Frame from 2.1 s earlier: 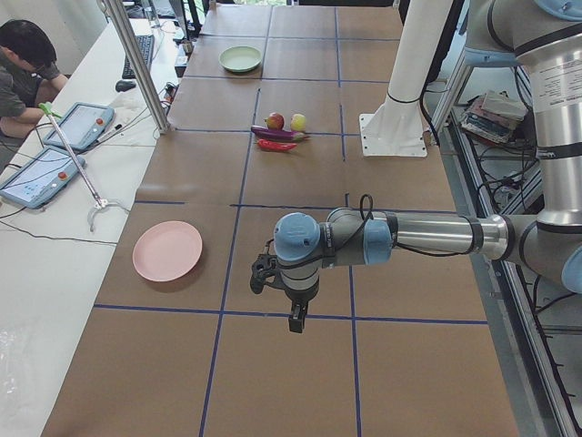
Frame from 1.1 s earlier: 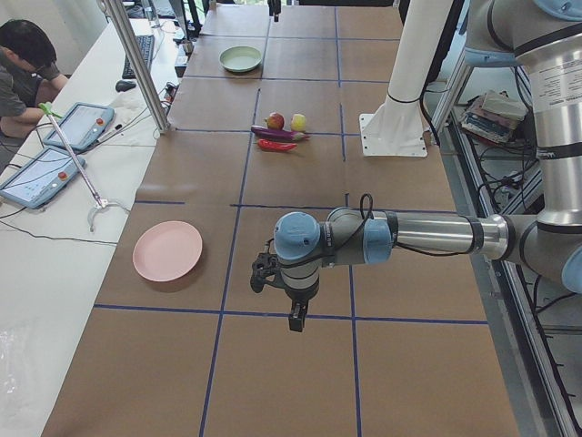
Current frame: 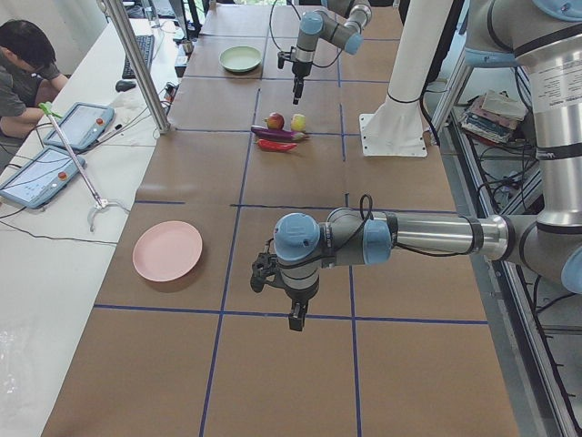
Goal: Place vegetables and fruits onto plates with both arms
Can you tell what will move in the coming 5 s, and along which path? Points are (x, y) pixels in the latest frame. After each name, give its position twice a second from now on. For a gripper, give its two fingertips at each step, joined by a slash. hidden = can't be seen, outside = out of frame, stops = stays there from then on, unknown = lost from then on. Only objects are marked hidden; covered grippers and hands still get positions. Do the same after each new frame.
yellow-green peach: (298, 122) (298, 122) (298, 122) (298, 122) (296, 115) (286, 96) (268, 77) (249, 57) (244, 49) (249, 51) (250, 52)
robot's left gripper: (300, 324)/(307, 291) (300, 324)/(307, 291) (301, 325)/(308, 292) (301, 325)/(308, 292) (301, 326)/(308, 293) (301, 326)/(308, 293) (301, 326)/(308, 292) (300, 325)/(308, 292) (300, 325)/(307, 291) (300, 325)/(307, 291) (278, 310)/(290, 279)
robot's right gripper: (295, 105)/(294, 94) (294, 121)/(295, 108) (295, 128)/(295, 114) (296, 131)/(296, 117) (296, 127)/(296, 115) (282, 99)/(282, 88) (252, 66)/(250, 56) (241, 53)/(236, 45) (246, 55)/(242, 48) (252, 55)/(247, 48) (248, 47)/(245, 39)

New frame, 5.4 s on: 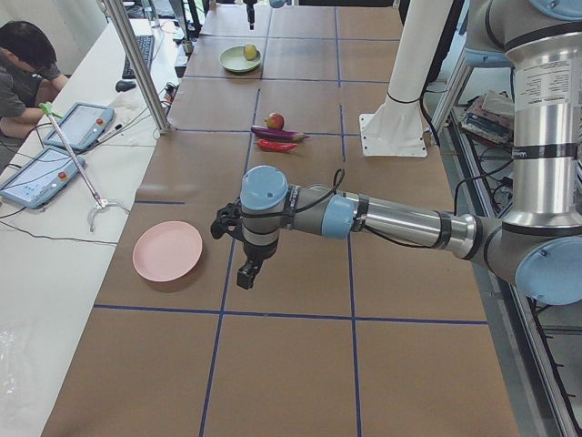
purple eggplant: (277, 134) (277, 134) (277, 134) (277, 134) (277, 134) (274, 133) (263, 131) (238, 138) (195, 168) (173, 210) (153, 251)
robot's left gripper: (248, 284)/(265, 256) (239, 236)/(251, 211) (259, 179)/(267, 158) (278, 150)/(281, 133) (292, 138)/(292, 124) (295, 142)/(295, 131) (290, 139)/(290, 134) (263, 137)/(262, 131) (213, 174)/(210, 169) (180, 235)/(179, 229) (175, 256)/(176, 245)
robot's right gripper: (254, 31)/(252, 24) (277, 18)/(276, 11) (285, 14)/(285, 7) (287, 14)/(286, 7) stops

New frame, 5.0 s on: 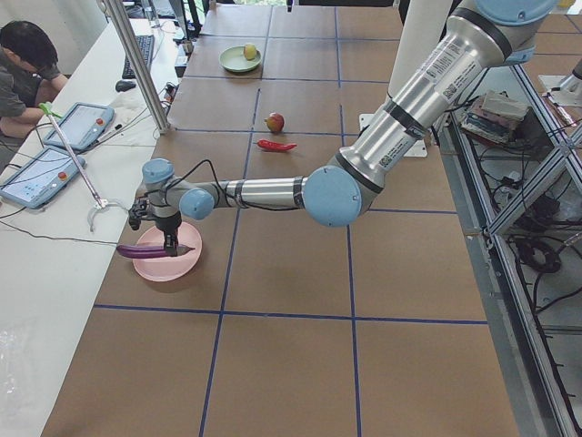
red pomegranate: (275, 122) (275, 122) (275, 122) (275, 122) (275, 122) (275, 122) (275, 122) (270, 118) (265, 113) (260, 109) (251, 91)
robot's left gripper: (175, 256)/(176, 246) (175, 257)/(180, 233) (185, 243)/(193, 219) (195, 232)/(203, 209) (200, 231)/(208, 208) (202, 230)/(211, 208) (203, 230)/(211, 207) (203, 230)/(211, 207) (203, 230)/(211, 208) (206, 227)/(213, 204) (211, 224)/(217, 202)
robot's right gripper: (291, 14)/(290, 7) (290, 14)/(289, 7) (282, 17)/(279, 11) (270, 39)/(268, 34) (267, 71)/(266, 62) (268, 106)/(269, 93) (268, 122)/(270, 108) (272, 129)/(273, 114) (276, 132)/(276, 118) (262, 119)/(263, 106) (238, 79)/(236, 67)

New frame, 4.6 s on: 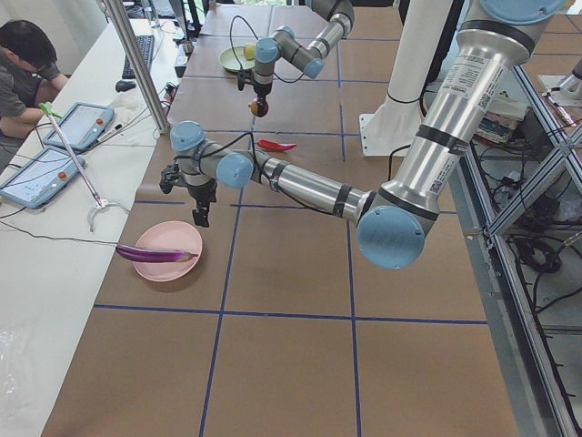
red pomegranate: (259, 108) (250, 89) (240, 69) (236, 60) stops
red chili pepper: (276, 146) (276, 146) (276, 146) (276, 146) (276, 146) (276, 146) (276, 146) (276, 146) (276, 144) (261, 148) (228, 158)
robot's left gripper: (207, 226)/(214, 203) (211, 224)/(218, 201) (212, 224)/(219, 202) (214, 223)/(221, 202) (215, 218)/(222, 197) (233, 195)/(240, 175) (254, 164)/(257, 146) (270, 151)/(272, 136) (273, 150)/(274, 138) (270, 148)/(270, 143) (236, 150)/(236, 145)
robot's right gripper: (258, 115)/(259, 102) (236, 74)/(234, 63) (237, 64)/(234, 55) (240, 67)/(237, 57) (235, 50)/(233, 41) (254, 25)/(253, 17) (287, 13)/(285, 5) (293, 11)/(291, 4) stops

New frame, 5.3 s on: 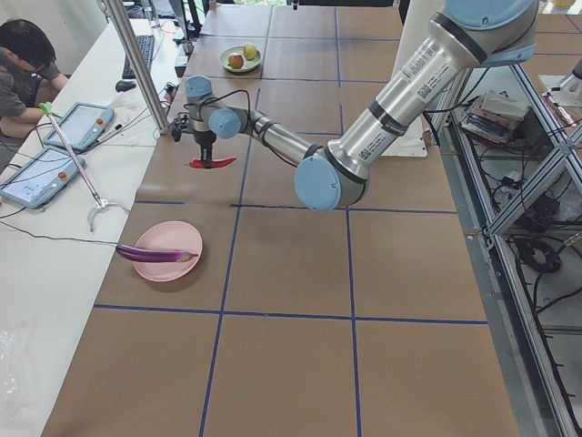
red chili pepper: (211, 164) (185, 211) (180, 237) stops
robot's left gripper: (209, 169)/(210, 164) (178, 222)/(180, 215) (174, 239)/(179, 225) (173, 243)/(182, 221) (175, 254)/(186, 230) (209, 269)/(219, 242) (240, 302)/(250, 271) (277, 327)/(284, 293) stops

